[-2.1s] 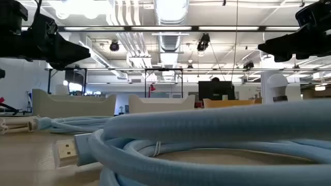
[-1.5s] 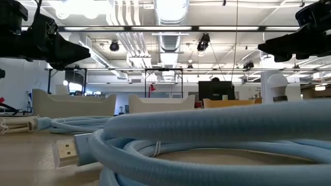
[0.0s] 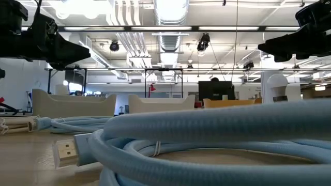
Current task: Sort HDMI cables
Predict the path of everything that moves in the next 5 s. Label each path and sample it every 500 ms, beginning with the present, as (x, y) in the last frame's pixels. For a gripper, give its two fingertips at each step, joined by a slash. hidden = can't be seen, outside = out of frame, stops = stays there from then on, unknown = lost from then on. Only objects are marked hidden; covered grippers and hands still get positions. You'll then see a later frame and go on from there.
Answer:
robot's left gripper: (88, 60)/(87, 58) (88, 60)/(87, 58) (88, 60)/(87, 58) (88, 60)/(87, 58) (88, 60)/(87, 57) (88, 60)/(88, 56) (88, 54)/(87, 49) (85, 44)/(80, 37) (82, 67)/(73, 58) (45, 90)/(27, 87) (39, 112)/(18, 113)
robot's right gripper: (265, 45)/(259, 48) (265, 45)/(259, 48) (265, 45)/(259, 48) (265, 45)/(259, 48) (265, 45)/(259, 47) (265, 45)/(259, 47) (264, 34)/(258, 40) (264, 4)/(259, 11) (243, 12)/(238, 22) (212, 15)/(211, 23) (192, 31)/(192, 37)

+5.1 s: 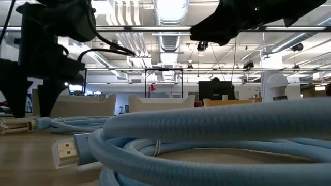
beige coiled HDMI cable: (11, 125) (16, 128) (47, 97) (78, 67) (80, 72) (76, 85) (72, 98) (73, 103) stops
light blue coiled HDMI cable: (83, 125) (86, 125) (91, 125) (97, 125) stops
gray plastic bin: (73, 109) (73, 109) (73, 109) (73, 109) (71, 109) (69, 109) (66, 109) stops
robot's left gripper: (43, 116)/(21, 118) (38, 125)/(30, 126) (37, 93)/(34, 94) (87, 52)/(86, 53) (91, 59)/(92, 61) (70, 79)/(71, 81) (57, 85)/(61, 89) (69, 76)/(74, 83) (111, 64)/(115, 69) (142, 64)/(143, 64) (139, 79)/(139, 78)
robot's right gripper: (189, 34)/(189, 39) (180, 43)/(180, 46) (180, 41)/(181, 45) (180, 41)/(181, 45) (181, 42)/(181, 45) (180, 41)/(181, 45) (180, 41)/(181, 45) (179, 39)/(180, 43) (194, 67)/(196, 72) (217, 80)/(213, 88) (225, 136)/(220, 134)

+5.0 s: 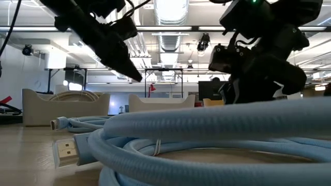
beige coiled HDMI cable: hidden hidden (181, 82) (170, 66) (162, 56) (158, 54) (146, 56) (103, 57) (77, 68) (74, 75) (70, 81)
robot's left gripper: (139, 79)/(139, 78) (142, 77)/(143, 73) (140, 77)/(142, 67) (145, 70)/(147, 60) (155, 55)/(156, 43) (155, 52)/(155, 49) (142, 60)/(142, 59) (95, 52)/(95, 51) (67, 63)/(67, 63) (64, 71)/(63, 71) (53, 81)/(52, 80)
robot's right gripper: (225, 136)/(220, 134) (217, 131)/(216, 131) (190, 85)/(189, 85) (179, 76)/(179, 76) (170, 69)/(169, 68) (170, 72)/(168, 70) (172, 74)/(169, 71) (173, 76)/(171, 73) (172, 76)/(170, 74) (173, 77)/(171, 75) (175, 80)/(173, 78)

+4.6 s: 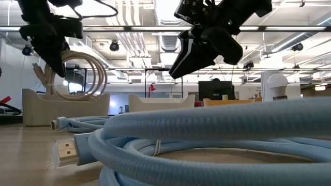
beige coiled HDMI cable: (74, 76) (69, 82) (66, 87) (67, 94) (68, 101) stops
beige coiled HDMI cable: hidden hidden hidden hidden hidden hidden hidden hidden hidden (225, 98) (189, 78)
robot's left gripper: (63, 73)/(62, 73) (52, 83)/(50, 83) (42, 83)/(36, 84) (54, 72)/(49, 75) (53, 73)/(49, 76) (87, 67)/(85, 68) (122, 51)/(120, 50) (128, 66)/(124, 68) (128, 71)/(125, 73) (133, 67)/(134, 62) (141, 56)/(142, 46)
robot's right gripper: (173, 77)/(171, 75) (175, 81)/(173, 79) (175, 82)/(173, 80) (175, 83)/(173, 80) (176, 84)/(174, 81) (224, 93)/(216, 95) (303, 99)/(286, 106) (324, 126)/(308, 126) (307, 137)/(300, 136) (211, 91)/(211, 91) (183, 62)/(183, 62)

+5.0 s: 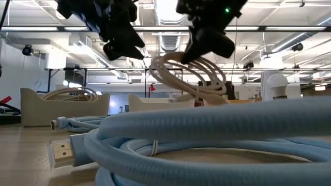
beige coiled HDMI cable: (189, 78) (176, 59) (174, 61) (173, 53) (166, 54) (157, 65) (141, 71) (105, 60) (72, 74) (62, 86) (58, 89)
robot's left gripper: (141, 56)/(142, 46) (147, 39)/(144, 25) (141, 52)/(140, 41) (148, 35)/(145, 20) (149, 42)/(149, 28) (150, 43)/(150, 36) (138, 50)/(138, 49) (101, 36)/(101, 36) (77, 50)/(77, 49) (59, 76)/(59, 76) (56, 78)/(57, 78)
robot's right gripper: (183, 62)/(183, 62) (169, 46)/(169, 46) (171, 43)/(171, 43) (166, 38)/(166, 38) (164, 35)/(164, 35) (162, 33)/(162, 33) (161, 35)/(162, 32) (164, 38)/(165, 36) (164, 39)/(165, 37) (164, 39)/(165, 37) (163, 41)/(163, 39)

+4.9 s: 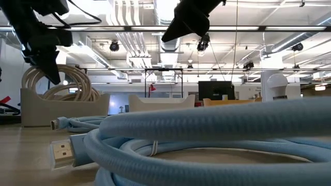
light blue coiled HDMI cable: (98, 125) (98, 125) (98, 125) (98, 125) (98, 125) (98, 125) (96, 124) (102, 124) (123, 118) (144, 106) (161, 81)
robot's left gripper: (57, 80)/(58, 79) (62, 56)/(65, 56) (88, 51)/(90, 49) (106, 59)/(106, 54) (109, 60)/(109, 55) (113, 60)/(113, 55) stops
robot's right gripper: (164, 40)/(165, 38) (161, 43)/(161, 41) (158, 43)/(158, 43) (152, 50)/(153, 52) (158, 70)/(159, 71) (149, 65)/(151, 68) (123, 104)/(124, 104) (112, 129)/(113, 126) (124, 131)/(124, 131) (143, 106)/(143, 106) (151, 72)/(151, 72)

